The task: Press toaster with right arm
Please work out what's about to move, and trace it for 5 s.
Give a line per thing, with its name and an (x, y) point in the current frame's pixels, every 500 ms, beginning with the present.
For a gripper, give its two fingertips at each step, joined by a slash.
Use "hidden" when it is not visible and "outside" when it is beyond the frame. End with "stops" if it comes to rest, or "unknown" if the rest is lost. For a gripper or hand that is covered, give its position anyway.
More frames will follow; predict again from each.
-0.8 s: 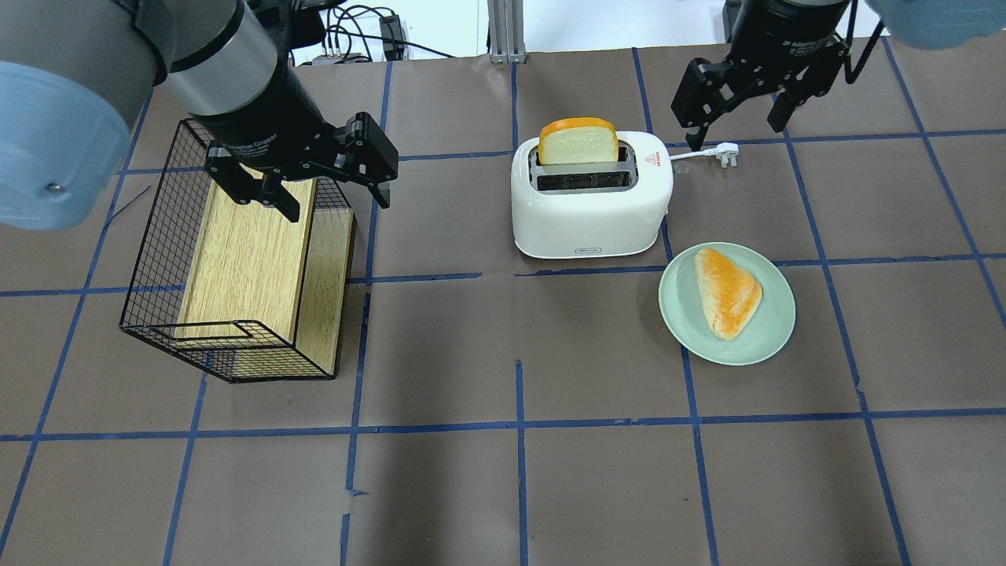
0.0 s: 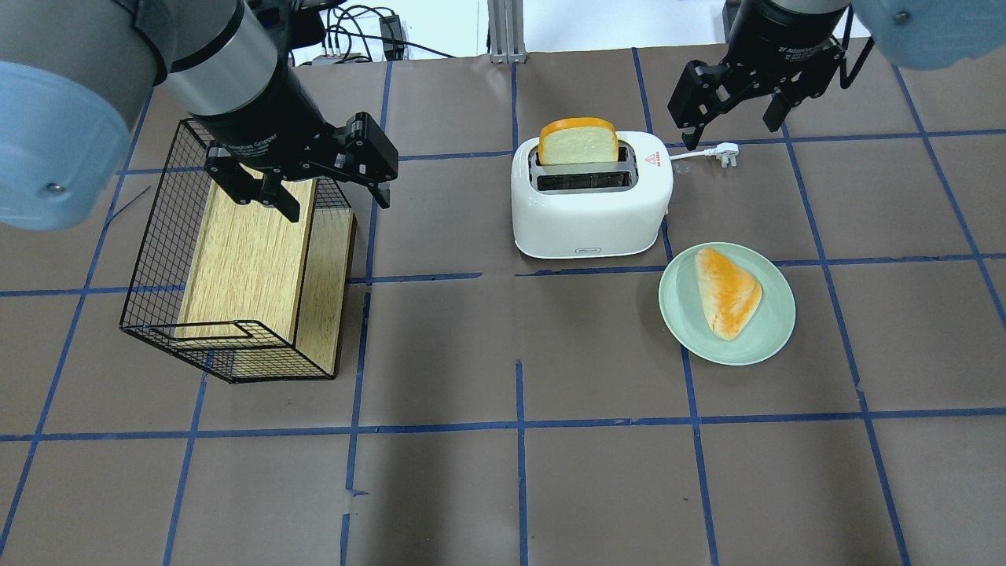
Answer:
right gripper: (690, 148)/(772, 131) (687, 148)/(770, 133) (693, 139)/(776, 125) (692, 144)/(761, 120) (704, 145)/(758, 129) (717, 146)/(756, 139) (730, 146)/(753, 148) (712, 153)/(733, 156) (692, 160)/(711, 163) (683, 170)/(704, 174) (682, 181)/(703, 185)

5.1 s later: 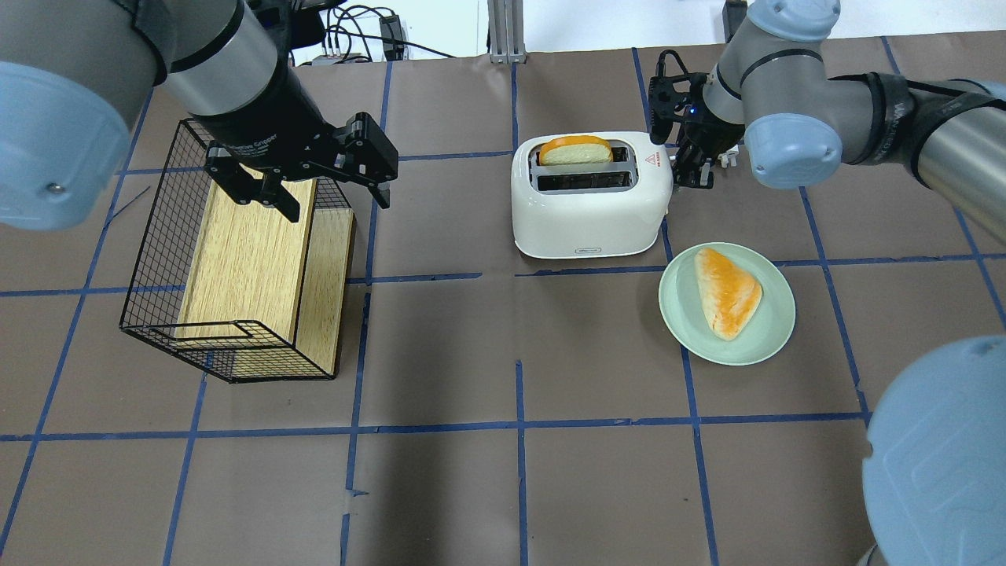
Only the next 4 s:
right gripper: (682, 184)/(703, 187) (682, 188)/(701, 190) (682, 187)/(702, 189) (703, 169)/(724, 170) (726, 148)/(748, 149) (724, 158)/(755, 155) (723, 189)/(803, 174) (713, 206)/(803, 198) (697, 215)/(790, 208)

